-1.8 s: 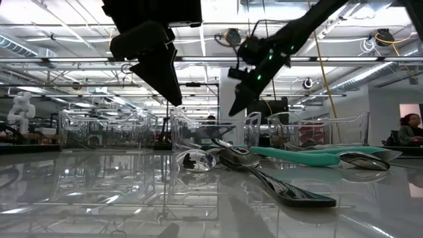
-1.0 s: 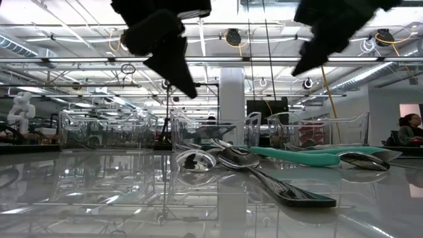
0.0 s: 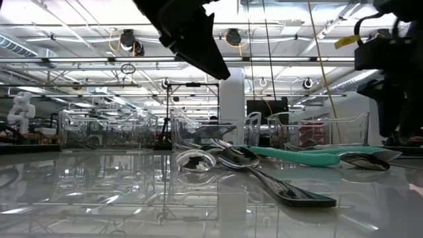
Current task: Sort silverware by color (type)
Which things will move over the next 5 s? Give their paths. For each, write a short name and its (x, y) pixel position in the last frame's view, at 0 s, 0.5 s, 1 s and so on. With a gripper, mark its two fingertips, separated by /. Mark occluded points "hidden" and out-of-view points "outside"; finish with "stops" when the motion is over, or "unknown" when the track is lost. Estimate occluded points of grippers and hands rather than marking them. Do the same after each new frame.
silver metal spoon: (408, 167) (408, 167) (409, 166) (410, 166) (370, 134) (330, 103) (307, 82) (287, 63) (279, 55) stops
robot's left gripper: (223, 78)/(228, 78) (225, 77)/(230, 76) (225, 76)/(229, 77) (226, 76)/(230, 77) (226, 76)/(231, 76) (221, 80)/(231, 79) (211, 53)/(222, 46) (221, 26)/(233, 18) (232, 28)/(245, 18) (239, 29)/(245, 24) (242, 27)/(242, 26)
robot's right gripper: (402, 135)/(385, 135) (396, 116)/(380, 121) (399, 144)/(400, 145) (411, 167)/(413, 164) (375, 150)/(375, 150) (307, 96)/(307, 95) (280, 73)/(280, 72) (266, 52)/(266, 52) (264, 48)/(264, 48) (264, 46)/(264, 45) (263, 45)/(263, 44)

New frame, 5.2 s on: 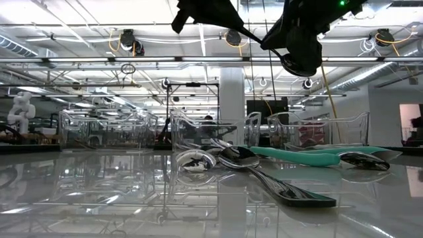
silver metal spoon: (278, 54) (251, 62) (240, 46) (239, 15) (237, 11) (236, 7) (236, 5) (234, 7) (232, 9) (240, 7) (235, 4)
robot's left gripper: (242, 27)/(242, 26) (227, 31)/(228, 31) (200, 6)/(200, 6) outside (200, 7)/(201, 7) outside outside outside outside outside outside
robot's right gripper: (262, 46)/(263, 44) (263, 46)/(268, 33) (263, 81)/(271, 77) (252, 72)/(258, 80) (240, 3)/(241, 22) outside/(238, 14) outside/(238, 4) outside outside/(230, 5) outside/(231, 8) outside/(232, 1)

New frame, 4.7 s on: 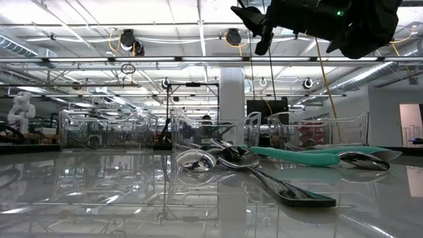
silver metal spoon: (243, 7) (230, 3) (223, 4) (206, 8) (180, 15) (167, 39) (155, 63) (146, 75) (139, 69) (138, 62) (138, 68)
robot's left gripper: outside outside outside (155, 20)/(164, 25) (163, 71)/(166, 75) (152, 129)/(152, 131) (119, 84)/(119, 84) (111, 63)/(110, 62) (111, 54)/(113, 53) (112, 21)/(117, 19) (109, 38)/(114, 34)
robot's right gripper: outside/(231, 7) outside outside (198, 3)/(198, 3) (176, 1)/(176, 2) (152, 36)/(152, 36) (153, 65)/(154, 65) (142, 73)/(142, 73) (135, 70)/(136, 71) (140, 70)/(140, 70) (136, 65)/(136, 65)

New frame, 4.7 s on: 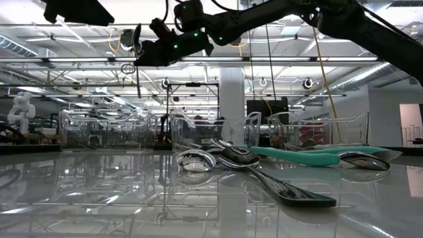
silver metal spoon: (137, 59) (138, 74) (139, 88) (140, 96) (141, 106) (131, 129) (122, 145) stops
robot's left gripper: (111, 24)/(117, 21) (110, 42)/(115, 39) (110, 42)/(115, 40) (110, 42)/(115, 40) (110, 42)/(115, 40) (110, 42)/(114, 40) (110, 42)/(114, 40) (109, 46)/(113, 43) (113, 43)/(115, 38) (115, 39)/(117, 35) (115, 40)/(115, 36)
robot's right gripper: (137, 62)/(137, 62) (134, 74)/(134, 74) (136, 92)/(137, 92) (140, 100)/(141, 100) (140, 102)/(142, 102) (139, 101)/(142, 102) (144, 77)/(147, 79) (197, 39)/(196, 46) (253, 77)/(247, 81) (276, 134)/(273, 128) (257, 130)/(259, 123)

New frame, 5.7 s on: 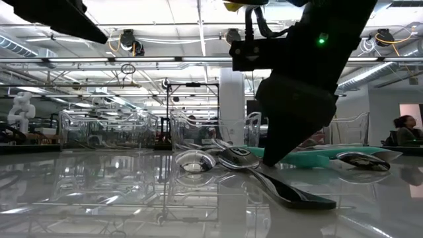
teal-handled spoon: (276, 155) (264, 154) (266, 111) (251, 90) (236, 65) (224, 42) (215, 27) (211, 33) (212, 59) (215, 89) (217, 111)
robot's left gripper: (109, 41)/(103, 37) (121, 41)/(114, 38) (132, 44)/(128, 42) (143, 52)/(141, 52) (147, 54)/(146, 56) (160, 41)/(159, 42) (163, 46)/(162, 49) (171, 60)/(169, 62) (172, 67)/(171, 68) (169, 70)/(168, 71) (169, 71)/(168, 72)
robot's right gripper: (272, 164)/(277, 152) (276, 175)/(279, 172) (273, 111)/(275, 110) (262, 76)/(263, 76) (249, 72)/(250, 71) (231, 36)/(232, 36) (224, 25)/(225, 25) (220, 36)/(221, 37) (219, 60)/(219, 61) (220, 90)/(221, 91) (223, 111)/(223, 112)

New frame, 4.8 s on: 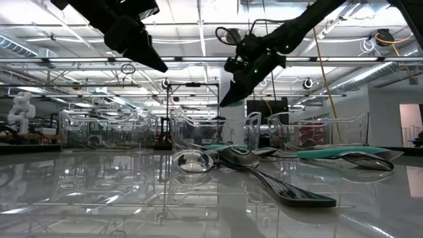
teal-handled spoon: (216, 104) (217, 120) (218, 124) (218, 125) (218, 126) (216, 132) (214, 140) (213, 145) stops
robot's left gripper: (169, 71)/(168, 72) (169, 71)/(168, 72) (169, 71)/(168, 72) (169, 71)/(168, 72) (168, 71)/(168, 72) (168, 71)/(168, 71) (168, 71)/(167, 71) (168, 70)/(167, 71) (171, 68)/(171, 67) (190, 84)/(192, 84) (206, 106)/(213, 107)
robot's right gripper: (221, 105)/(222, 105) (223, 120)/(224, 119) (224, 125)/(224, 125) (225, 126)/(225, 126) (224, 126)/(225, 126) (225, 130)/(225, 129) (220, 116)/(221, 116) (239, 96)/(236, 98) (252, 131)/(249, 128) (250, 118)/(247, 114) (266, 90)/(265, 87)

